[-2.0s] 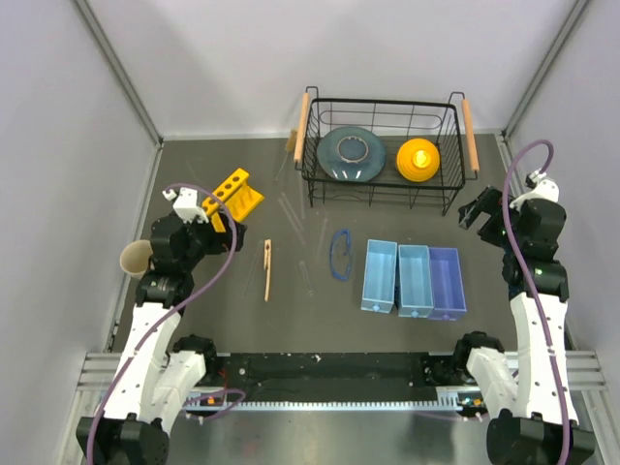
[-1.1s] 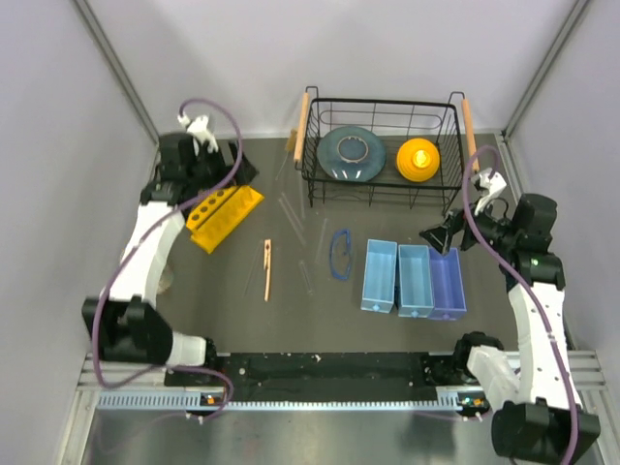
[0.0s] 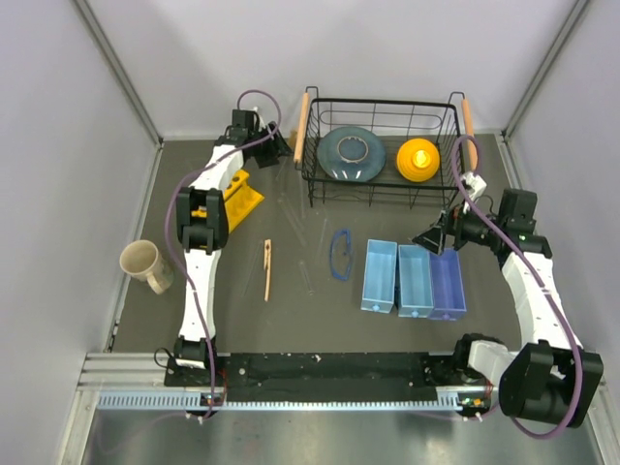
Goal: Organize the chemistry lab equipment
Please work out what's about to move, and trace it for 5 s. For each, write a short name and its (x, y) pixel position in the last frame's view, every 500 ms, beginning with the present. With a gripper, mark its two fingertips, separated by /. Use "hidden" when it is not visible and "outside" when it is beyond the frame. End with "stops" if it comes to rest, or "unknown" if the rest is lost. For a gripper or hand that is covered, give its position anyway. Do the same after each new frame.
test tube brush with wire handle: (286, 154) (286, 154) (286, 154) (286, 154) (286, 154) (284, 158) (278, 174) (271, 193) stops
robot's left gripper: (278, 161)/(291, 153) (280, 159)/(291, 150) (279, 163)/(287, 157) (277, 168)/(284, 165) (278, 171)/(282, 171) (279, 177)/(279, 177) (275, 193)/(275, 193) (270, 214)/(270, 214) (266, 225)/(274, 225) (267, 199)/(279, 197) (263, 199)/(274, 198)

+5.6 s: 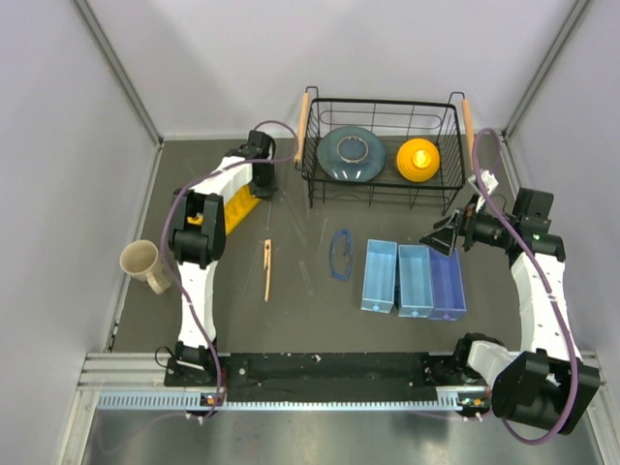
test tube brush with wire handle: (268, 193) (264, 181) (279, 206) (340, 228) (364, 223) (372, 226) (421, 245) (457, 266) (461, 272) (458, 278) (453, 285)
robot's left gripper: (270, 199)/(270, 199) (261, 179)/(261, 179) (278, 209)/(278, 209) (345, 230)/(345, 230) (369, 223)/(369, 223) (356, 227)/(367, 227) (289, 245)/(315, 251) (280, 274)/(309, 280) stops
robot's right gripper: (419, 238)/(434, 225) (418, 242)/(432, 224) (405, 255)/(412, 230) (370, 254)/(372, 238) (367, 254)/(368, 248) (373, 249)/(373, 249) (430, 263)/(430, 263) (479, 285)/(479, 285) (475, 290)/(475, 290) (473, 295)/(473, 295) (466, 299)/(468, 298)

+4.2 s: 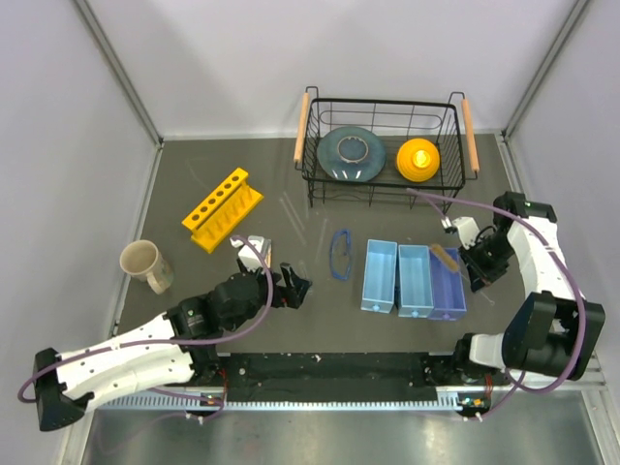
test tube brush with wire handle: (460, 273) (456, 281) (452, 286) stops
robot's left gripper: (281, 275)/(310, 281) (280, 276)/(308, 281) (279, 277)/(307, 282) (279, 277)/(307, 282) (283, 276)/(311, 277) (297, 274)/(327, 274) (299, 275)/(330, 276) (293, 272)/(324, 273) (268, 269)/(293, 268) (256, 282)/(271, 282) (265, 286)/(269, 286)
robot's right gripper: (474, 290)/(474, 290) (471, 298)/(471, 298) (464, 297)/(469, 294) (451, 269)/(456, 264) (427, 262)/(438, 245) (416, 270)/(426, 252) (417, 266)/(429, 247) (418, 263)/(432, 245) stops

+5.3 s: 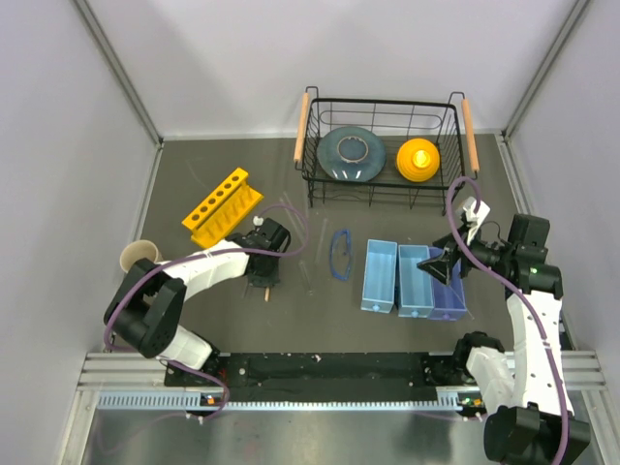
wooden test tube clamp: (267, 268) (289, 265) (310, 262) (337, 258) (377, 248) (393, 242) (400, 249) (406, 262) (414, 276) (416, 285) (409, 286)
robot's left gripper: (268, 286)/(269, 286) (271, 279)/(272, 279) (287, 276)/(287, 276) (336, 282)/(336, 282) (382, 269)/(382, 269) (396, 263)/(397, 263) (395, 266)/(398, 267) (347, 261)/(369, 271) (302, 270)/(324, 277) (295, 274)/(318, 280) (292, 275)/(315, 282)
robot's right gripper: (419, 262)/(433, 243) (419, 262)/(433, 243) (418, 263)/(433, 243) (411, 271)/(422, 250) (398, 258)/(410, 243) (390, 237)/(402, 235) (396, 235)/(396, 235) (406, 250)/(406, 250) (416, 275)/(417, 275) (418, 274)/(420, 275) (418, 271)/(424, 273)

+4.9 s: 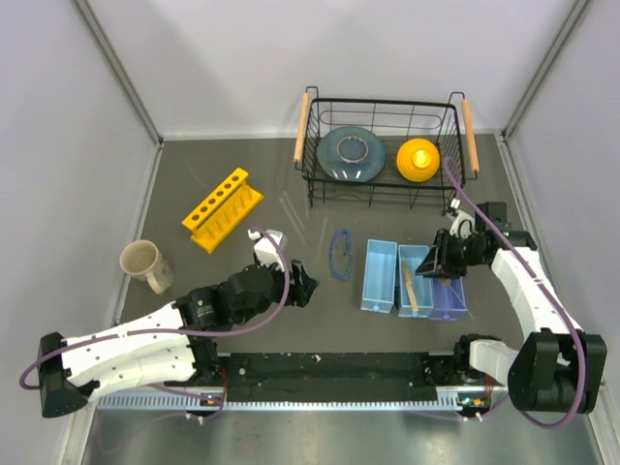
robot's left gripper: (294, 274)/(317, 281) (282, 277)/(308, 284) (264, 270)/(291, 273) (274, 280)/(300, 283) (293, 274)/(316, 275) (314, 262)/(336, 262) (326, 252)/(343, 252) (328, 252)/(341, 253) (332, 255)/(337, 255) stops
robot's right gripper: (418, 272)/(423, 274) (419, 261)/(426, 264) (420, 248)/(426, 250) (423, 240)/(430, 240) (425, 249)/(439, 240) stops

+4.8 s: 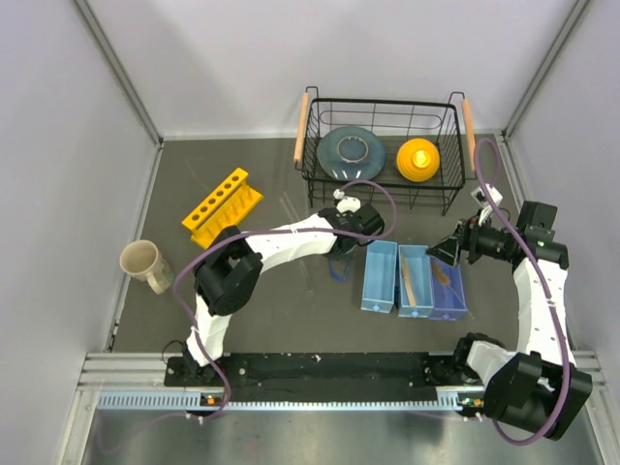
blue safety glasses: (340, 255) (339, 255) (339, 256) (338, 257) (358, 265) (375, 272) (379, 274) stops
robot's left gripper: (334, 256)/(336, 257) (332, 256)/(332, 256) (328, 259)/(328, 259) (327, 258)/(327, 258) (344, 264)/(344, 264) (365, 274)/(365, 274) (368, 276)/(368, 276) (362, 273)/(375, 275) (322, 248)/(352, 255) (262, 248)/(292, 250) (240, 267)/(271, 267)
robot's right gripper: (427, 249)/(442, 240) (427, 249)/(442, 240) (427, 249)/(442, 240) (427, 249)/(442, 240) (427, 249)/(442, 240) (427, 249)/(442, 240) (427, 249)/(442, 240) (427, 249)/(442, 240) (427, 249)/(443, 240) (428, 251)/(449, 237) (437, 233)/(464, 221)

